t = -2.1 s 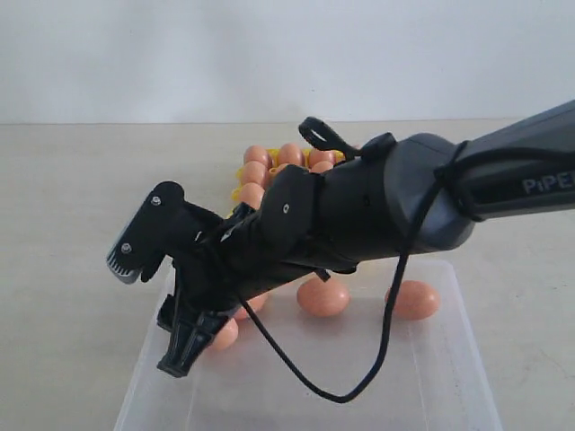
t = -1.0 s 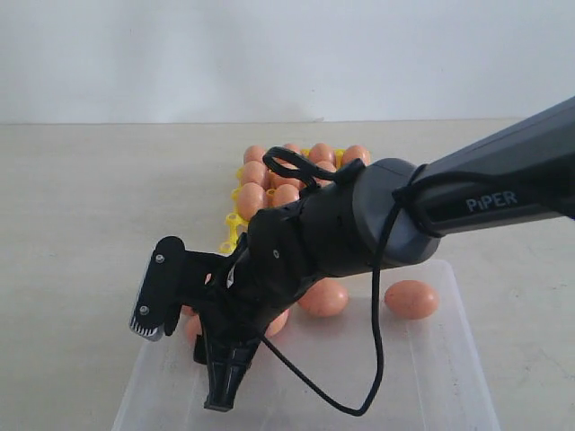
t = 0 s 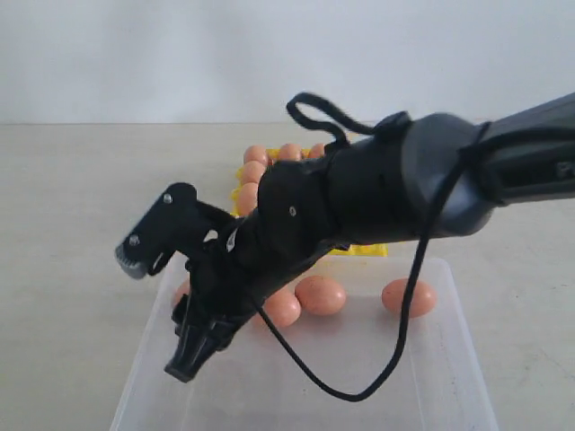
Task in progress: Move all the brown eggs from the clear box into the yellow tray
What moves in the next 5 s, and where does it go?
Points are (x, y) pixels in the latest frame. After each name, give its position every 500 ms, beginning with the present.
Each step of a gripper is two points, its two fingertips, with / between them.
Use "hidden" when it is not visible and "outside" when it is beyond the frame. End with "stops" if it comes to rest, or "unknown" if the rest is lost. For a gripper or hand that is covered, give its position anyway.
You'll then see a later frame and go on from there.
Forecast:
brown egg: hidden hidden (481, 45) hidden (389, 93) (369, 188) (351, 175) (356, 162) (364, 181) stops
robot's right gripper: (185, 333)/(206, 295) (204, 193)/(247, 175) (414, 64)/(465, 71) outside (365, 114)/(390, 98) (354, 206)/(370, 181) (334, 192)/(351, 169) (339, 176)/(358, 160) (350, 193)/(370, 178) (350, 196)/(370, 181) (346, 196)/(364, 178)

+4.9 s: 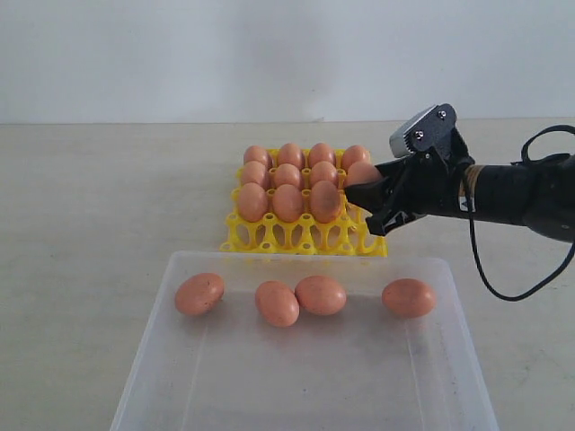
brown egg: (364, 181) (351, 186) (357, 191) (356, 194) (362, 208) (363, 209) (363, 209) (363, 209) (363, 209) (363, 209) hidden
robot's right gripper: (348, 192)/(367, 175) (336, 198)/(353, 177) (344, 205)/(361, 185) (343, 208)/(359, 188) (339, 215)/(356, 192) (373, 121)/(384, 115) outside outside outside outside (318, 254)/(318, 253)

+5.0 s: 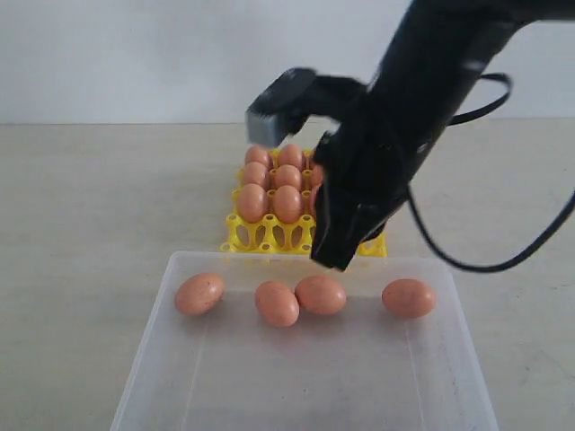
brown egg: (277, 304) hidden hidden hidden (277, 304) (274, 309) (276, 312) (224, 253) hidden hidden hidden
robot's right gripper: (318, 254)/(318, 253) (262, 344)/(267, 317) (257, 364)/(278, 320) (254, 354)/(276, 311) (225, 297)/(265, 272) (246, 318)/(283, 290) (255, 322)/(283, 299) (216, 283)/(250, 257) (185, 167)/(217, 128) outside (256, 27)/(283, 9)

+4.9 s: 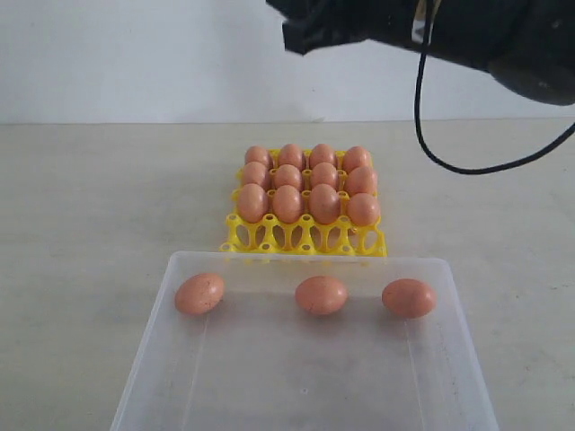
brown egg: hidden (231, 140) (234, 186) (238, 225) (242, 230) (244, 233) (244, 233) (244, 233) hidden hidden (244, 233)
robot's right gripper: outside (212, 135)/(230, 127) (206, 208)/(220, 192) (224, 235)/(236, 213) (216, 244)/(231, 214) (222, 123)/(250, 99) outside (326, 241)/(328, 222) (194, 329)/(189, 270) (200, 331)/(192, 275) (206, 331)/(197, 278)

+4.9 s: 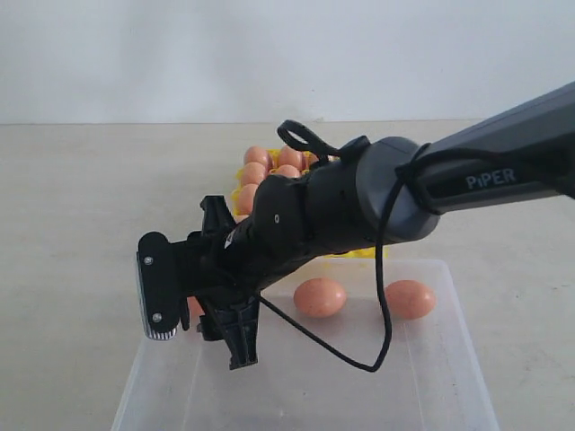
brown egg: (198, 297) (197, 304) (191, 298) (169, 300) (346, 172) (328, 155) (265, 175) (272, 202) (268, 205) (272, 207) (274, 212)
robot's right gripper: (203, 325)/(194, 272) (205, 323)/(198, 283) (202, 323)/(200, 285) (172, 332)/(195, 296) (280, 211)/(320, 208) outside (259, 218)/(282, 194) (266, 238)/(287, 215) (258, 218)/(281, 200) (264, 223)/(287, 206) (276, 229)/(298, 212)

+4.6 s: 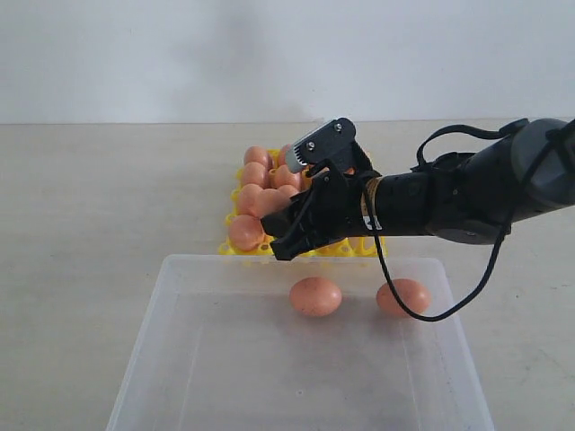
brown egg: (273, 207) (274, 213) (275, 219) (277, 224) (279, 228) (282, 231) stops
robot's right gripper: (266, 224)/(288, 207) (276, 230)/(299, 212) (269, 238)/(291, 221) (266, 238)/(289, 222) (261, 241)/(292, 219) (274, 176)/(308, 157) (340, 176)/(340, 175) outside outside outside (357, 8)/(357, 8)

